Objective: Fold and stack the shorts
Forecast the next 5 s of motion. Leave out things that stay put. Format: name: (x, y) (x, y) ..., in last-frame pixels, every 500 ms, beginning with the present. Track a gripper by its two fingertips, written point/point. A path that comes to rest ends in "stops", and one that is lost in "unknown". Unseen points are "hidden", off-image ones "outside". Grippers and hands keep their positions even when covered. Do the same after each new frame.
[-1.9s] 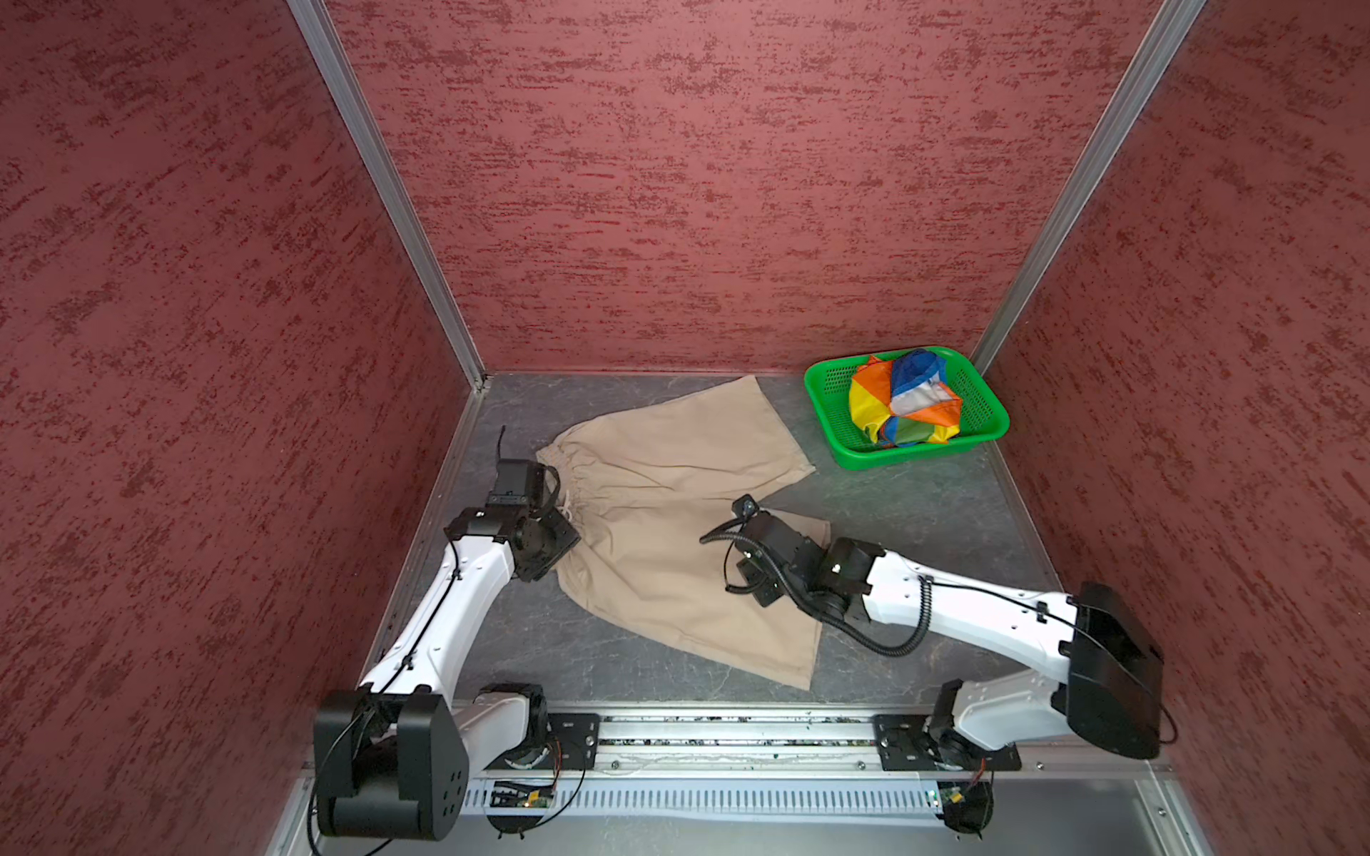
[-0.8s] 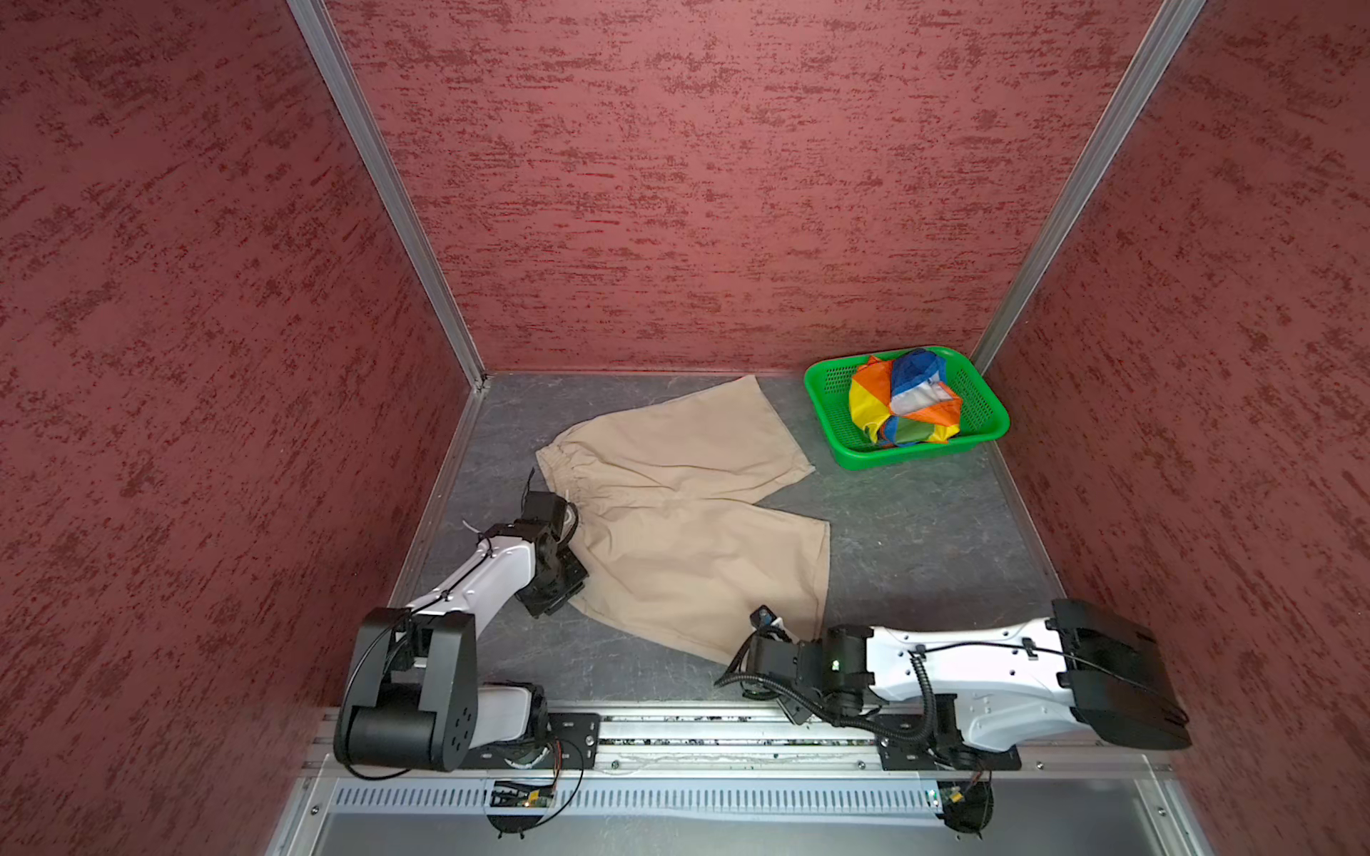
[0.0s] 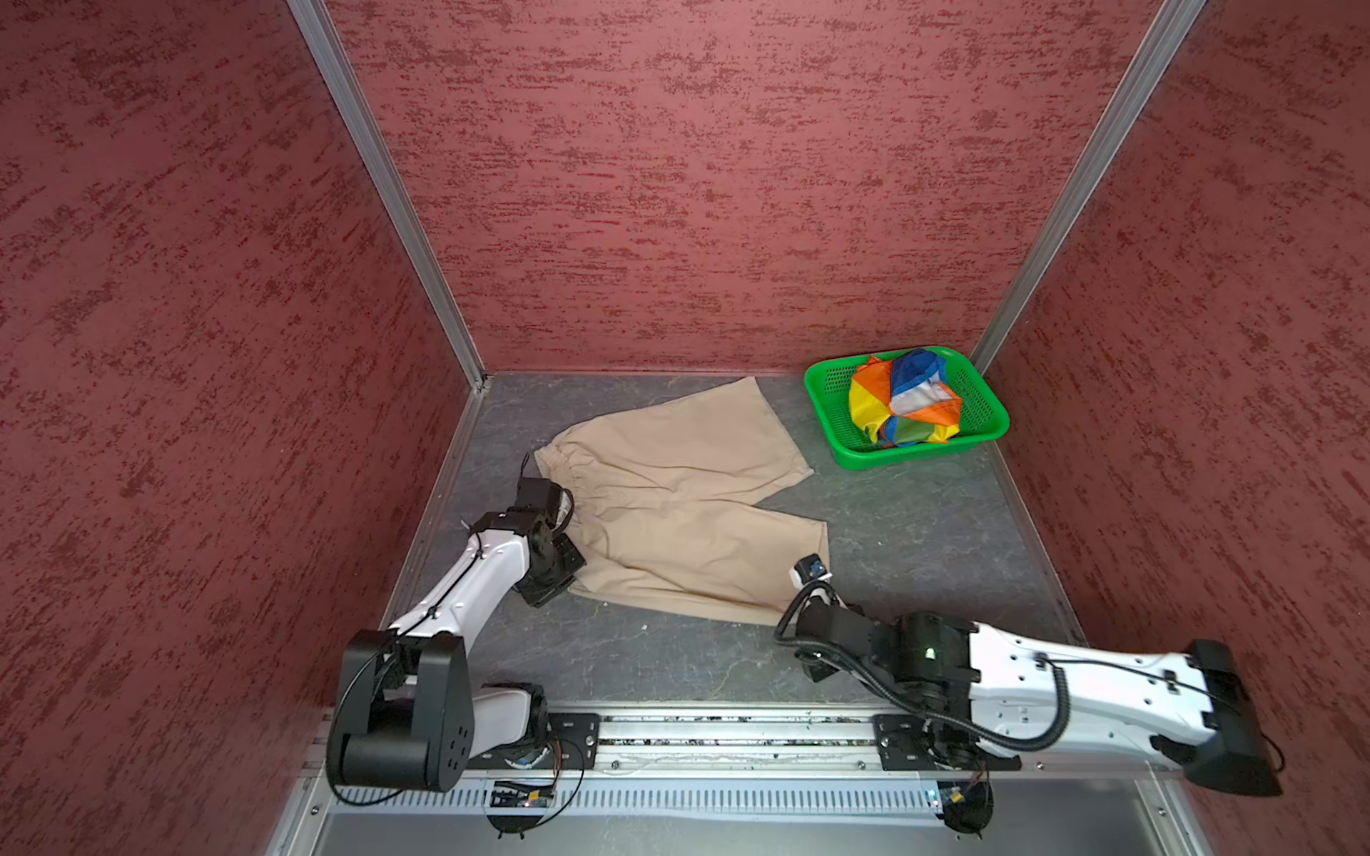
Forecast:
beige shorts: (689, 503) (681, 483) (684, 481) (685, 479) (678, 473) (676, 470) (672, 475) (674, 470) (682, 450) stops
robot's left gripper: (566, 584)/(566, 584) (558, 528)/(558, 528) (549, 493)/(550, 493) (546, 475)/(547, 475) (546, 453)/(546, 453) (545, 454)/(545, 454) (549, 469)/(549, 469) (557, 445)/(557, 445) (566, 430)/(566, 429) (545, 436)/(568, 409) (561, 432)/(584, 409)
robot's right gripper: (799, 628)/(800, 628) (814, 556)/(815, 556) (806, 467)/(807, 467) (783, 406)/(784, 406) (767, 388)/(768, 388) (747, 381)/(748, 381) (740, 405)/(741, 405) (751, 399)/(751, 399) (760, 361)/(761, 361) (761, 367)/(790, 370) (745, 385)/(777, 385)

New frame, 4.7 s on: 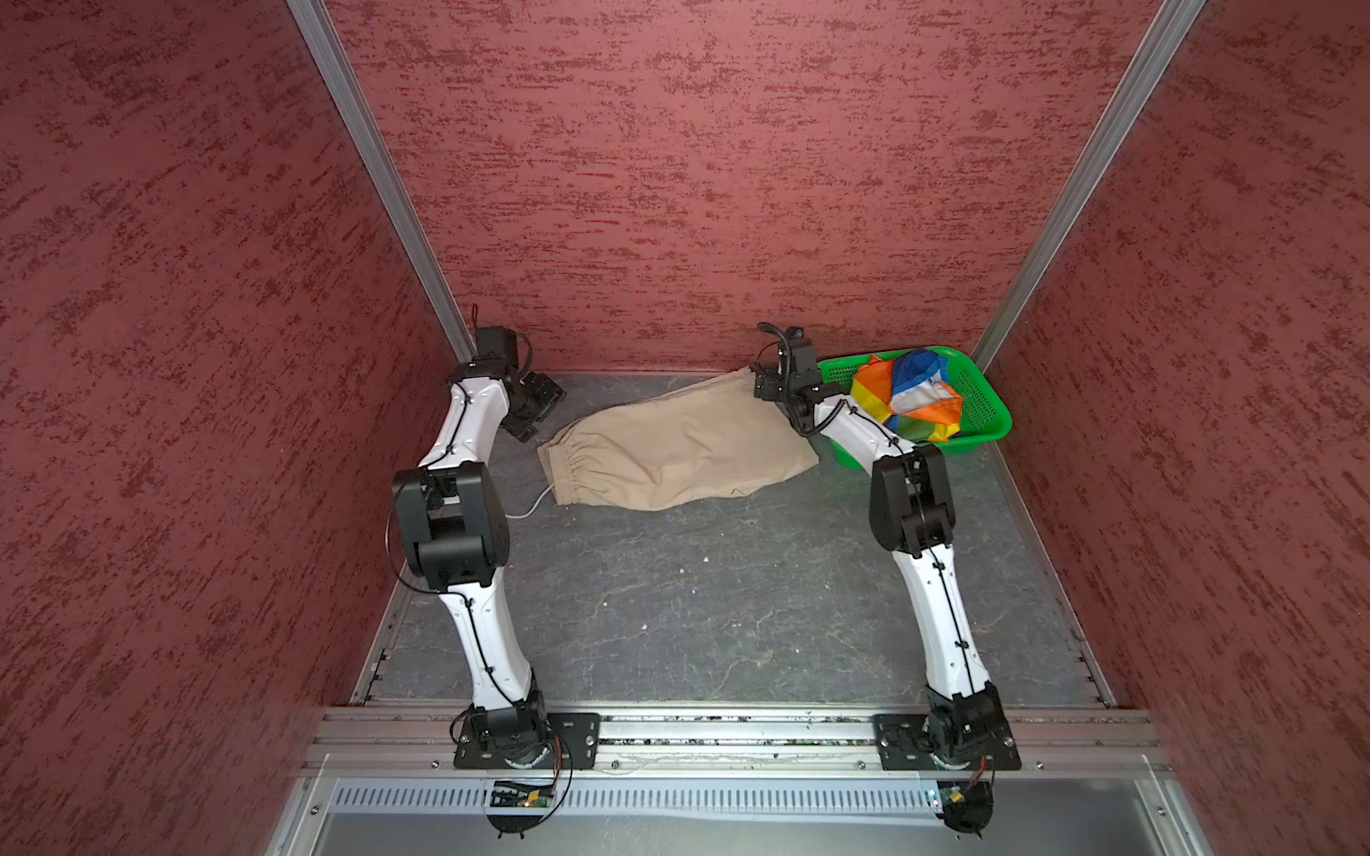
beige shorts: (685, 445) (685, 445) (682, 454) (678, 484) (702, 499) (702, 499) (702, 499) (710, 499) (718, 499) stops
robot's left gripper: (538, 427)/(562, 400) (592, 466)/(611, 447) (585, 495)/(601, 479) (577, 523)/(593, 509) (552, 482)/(583, 452) (510, 499)/(540, 454) (512, 501)/(539, 456) (534, 530)/(566, 487) (562, 537)/(596, 498) (573, 539)/(604, 499) (589, 525)/(614, 484)
robot's right gripper: (761, 375)/(794, 377) (720, 428)/(751, 425) (723, 478)/(750, 474) (734, 534)/(761, 533) (697, 510)/(742, 488) (570, 558)/(596, 513) (568, 550)/(585, 521) (583, 532)/(584, 530) (599, 527)/(600, 526) (610, 509)/(611, 509) (612, 509)/(612, 508)

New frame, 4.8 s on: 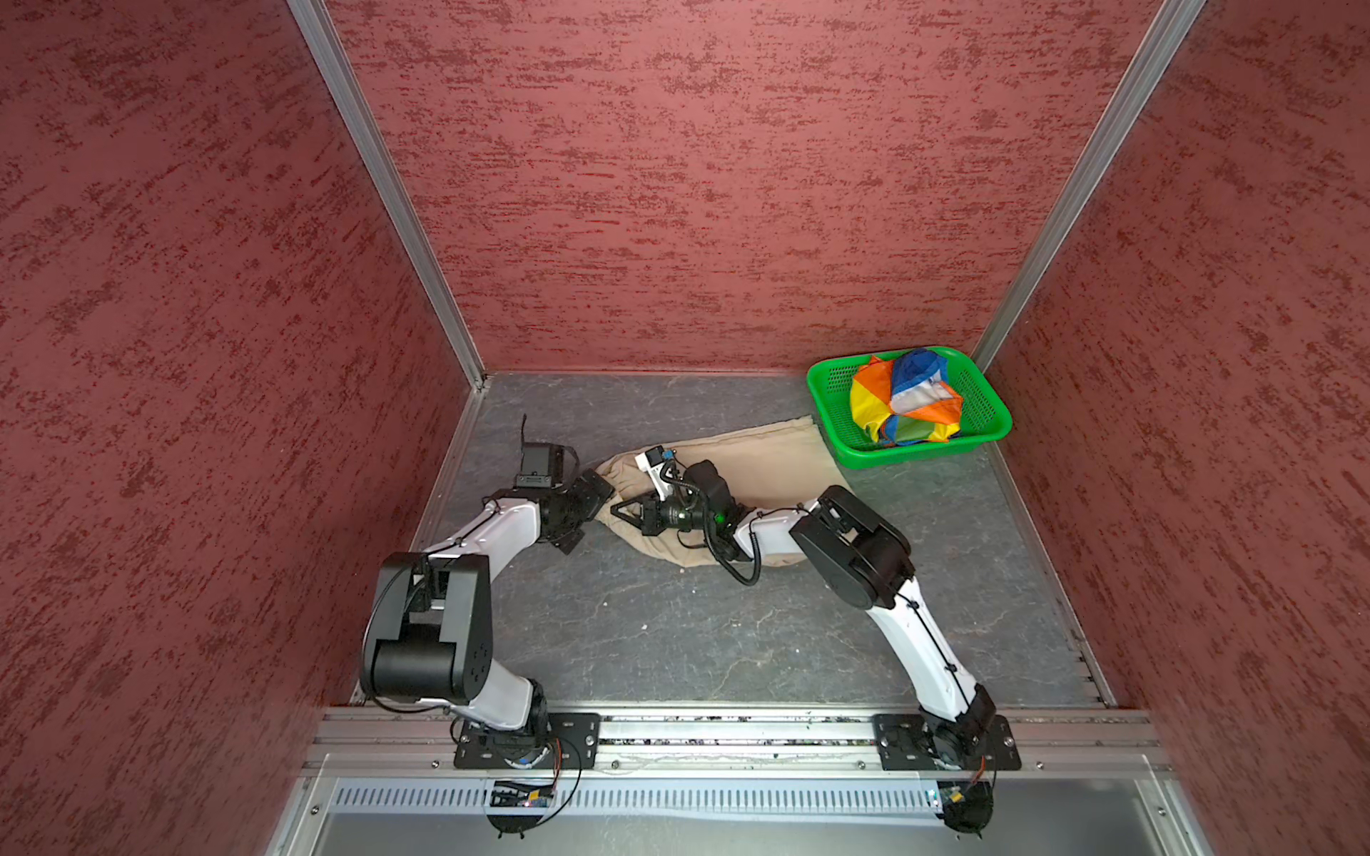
beige shorts: (726, 499) (726, 499) (725, 499) (714, 502) (689, 511) (672, 518) (666, 520) (659, 523) stops
robot's left gripper: (585, 531)/(613, 491) (606, 517)/(622, 485) (616, 507)/(618, 504) (593, 491)/(596, 487) (571, 477)/(575, 474) (562, 471)/(566, 467) (559, 471)/(563, 468) (564, 461)/(569, 458) (562, 443)/(567, 440) (556, 435)/(561, 433) (599, 442)/(604, 440)
robot's right gripper: (612, 509)/(613, 508) (611, 509)/(612, 509) (610, 516)/(620, 511) (656, 487)/(669, 483) (676, 505)/(676, 505) (637, 521)/(638, 521) (686, 493)/(686, 493) (657, 514)/(657, 514) (653, 525)/(653, 525) (726, 527)/(726, 527) (718, 531)/(718, 531)

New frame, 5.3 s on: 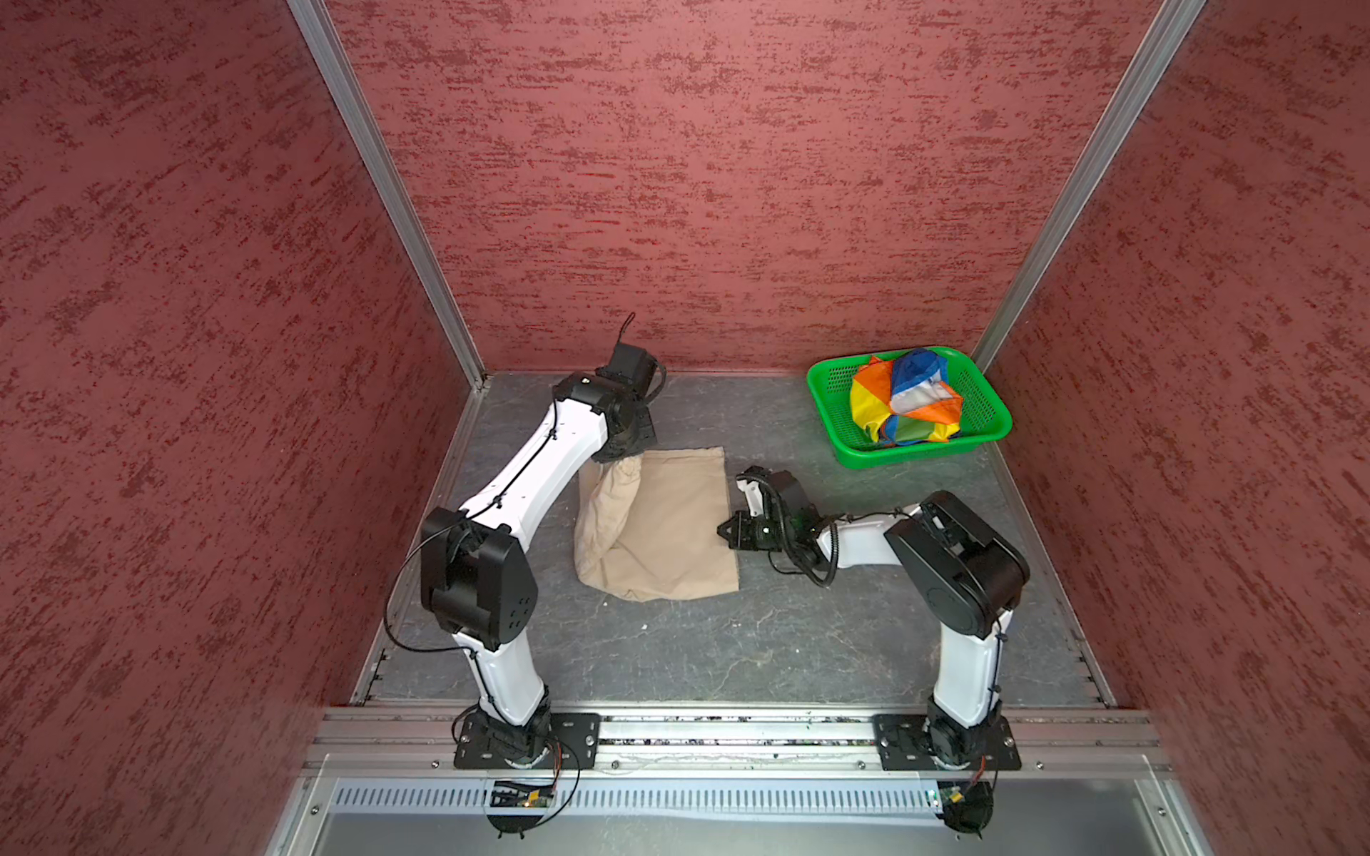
robot's left gripper: (625, 447)/(630, 446) (660, 457)/(666, 455) (686, 479)/(691, 478) (692, 486)/(725, 480) (681, 464)/(715, 455) (630, 483)/(653, 474) (623, 518)/(642, 508) (612, 541)/(630, 531) (614, 513)/(631, 502) (624, 584)/(640, 575) (636, 577)/(650, 569)
robot's right gripper: (718, 531)/(718, 531) (716, 531)/(717, 531) (717, 532)/(717, 532) (717, 532)/(717, 532) (741, 549)/(741, 549) (743, 515)/(744, 515) (710, 535)/(710, 535) (707, 536)/(708, 536) (696, 476)/(697, 476) stops

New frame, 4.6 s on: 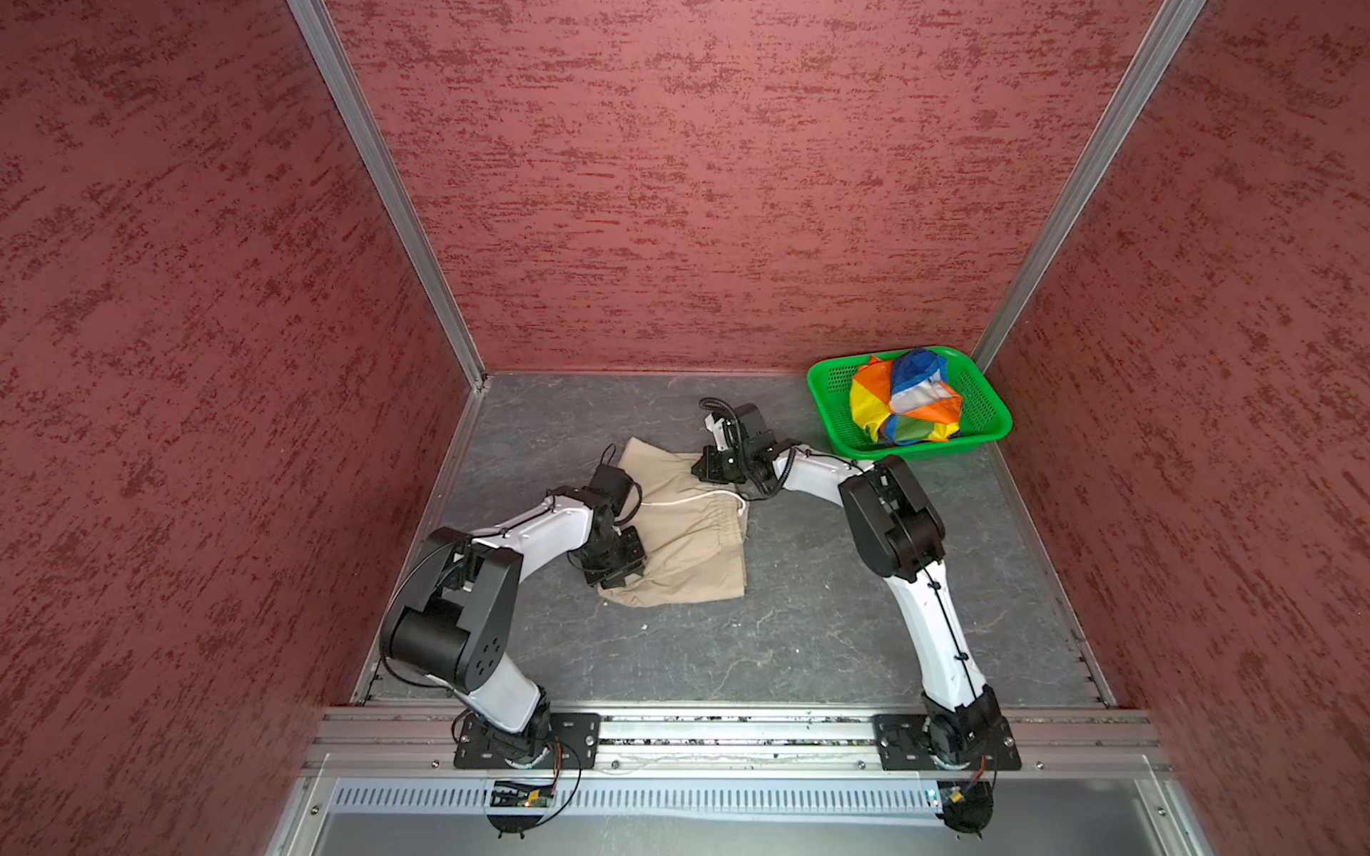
beige shorts: (672, 526) (675, 525) (677, 524) (677, 524) (677, 524) (677, 523) (667, 514) (623, 484) (580, 462) (563, 454) (559, 452)
robot's left gripper: (627, 584)/(642, 575) (639, 567)/(653, 558) (592, 495)/(625, 478) (583, 519)/(612, 499) (586, 522)/(615, 503) (596, 531)/(622, 514) (613, 505)/(613, 505) (564, 441)/(564, 441) (512, 411)/(515, 407) (509, 431)/(525, 410) (602, 456)/(638, 444)
robot's right gripper: (696, 468)/(696, 468) (700, 464)/(700, 464) (744, 445)/(744, 445) (781, 467)/(792, 466) (786, 473)/(801, 473) (789, 482)/(806, 483) (789, 484)/(805, 484) (787, 493)/(802, 493) (779, 496)/(793, 496) (771, 502)/(784, 503) (770, 501)/(783, 502)

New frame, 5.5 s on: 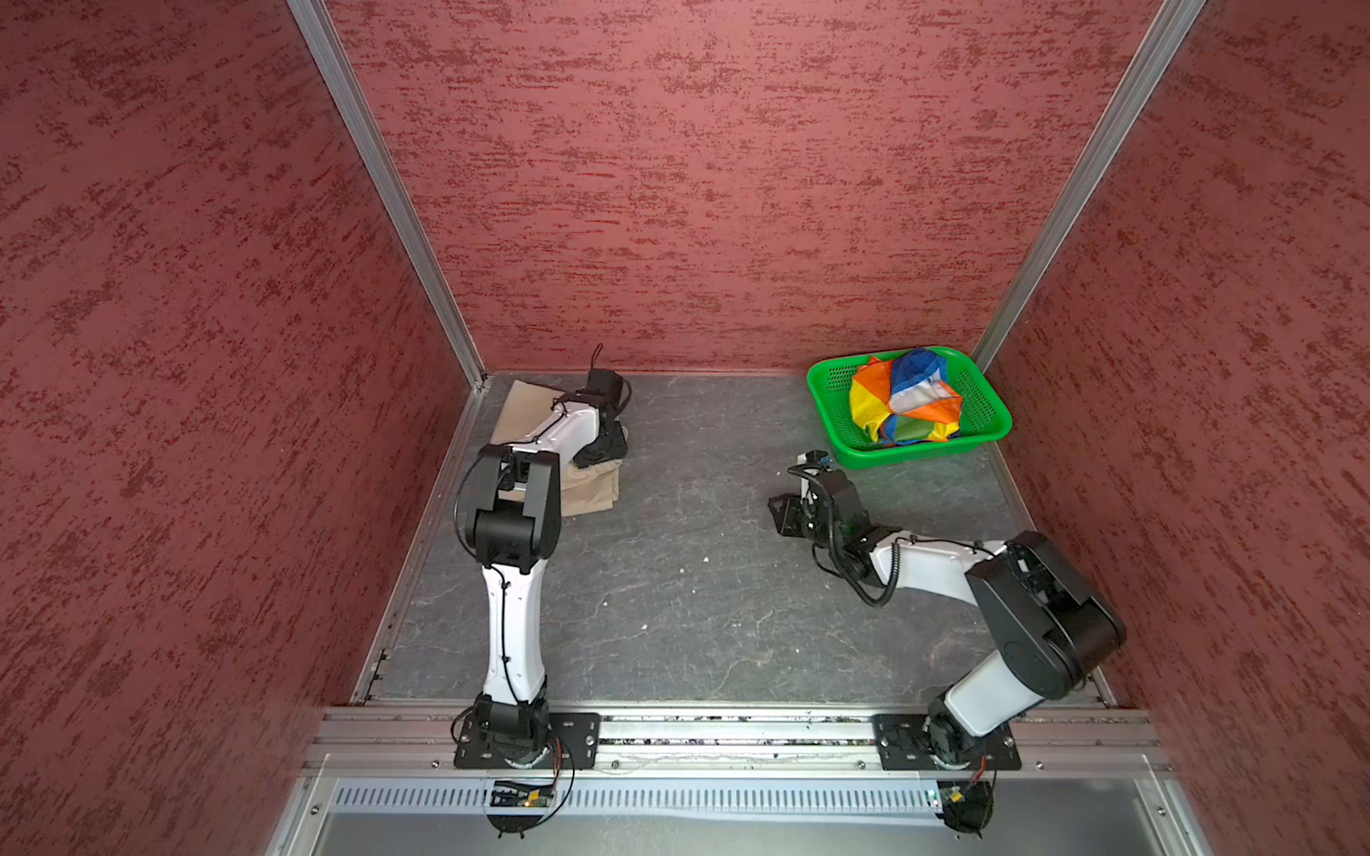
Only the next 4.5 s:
rainbow shorts: (905, 400) (905, 400) (905, 400) (905, 400) (906, 393) (918, 357) (876, 358) (815, 440) (798, 481) (781, 522)
robot's left gripper: (587, 460)/(610, 454) (566, 452)/(589, 445) (586, 404)/(625, 392) (595, 435)/(637, 420) (608, 440)/(647, 425) (615, 446)/(654, 430) (617, 450)/(661, 430) (597, 443)/(643, 419) (647, 483)/(692, 466) (689, 542)/(733, 533)
robot's right gripper: (770, 502)/(782, 504) (767, 505)/(779, 506) (790, 471)/(827, 478) (912, 437)/(958, 464) (907, 429)/(922, 437) (958, 334)/(958, 334) (923, 242)/(923, 242) (839, 418)/(856, 424) (851, 457)/(880, 467) (843, 472)/(871, 483)

